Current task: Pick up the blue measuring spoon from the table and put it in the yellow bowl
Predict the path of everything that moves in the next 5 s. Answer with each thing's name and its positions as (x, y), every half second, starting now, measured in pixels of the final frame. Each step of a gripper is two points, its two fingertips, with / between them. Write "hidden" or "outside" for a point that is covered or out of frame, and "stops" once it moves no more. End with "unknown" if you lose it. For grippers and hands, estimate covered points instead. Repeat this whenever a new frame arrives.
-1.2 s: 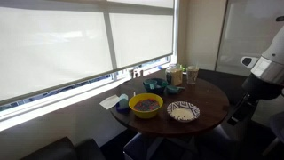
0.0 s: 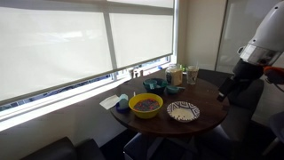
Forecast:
gripper: (232, 98)/(219, 101) (215, 85)/(204, 84) (213, 84)/(202, 84) (207, 71)/(199, 76) (186, 67)/(181, 75) (180, 73)/(176, 81) (175, 82)/(172, 91) (177, 90)/(172, 97) (171, 89)/(168, 92) (176, 82)/(171, 88) (178, 87)/(172, 91)

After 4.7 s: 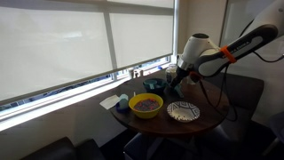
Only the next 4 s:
blue measuring spoon: (174, 90) (174, 91) (178, 91) (183, 77) (167, 82) (149, 87) (142, 84) (145, 84) (149, 95)
gripper: (178, 83)/(172, 90) (177, 89)/(173, 92) (176, 90)/(175, 90) (178, 80)/(178, 80) (169, 71)/(169, 72) (150, 85)/(149, 86) (136, 90)/(135, 90) (147, 83)/(147, 83) (149, 89)/(149, 89)

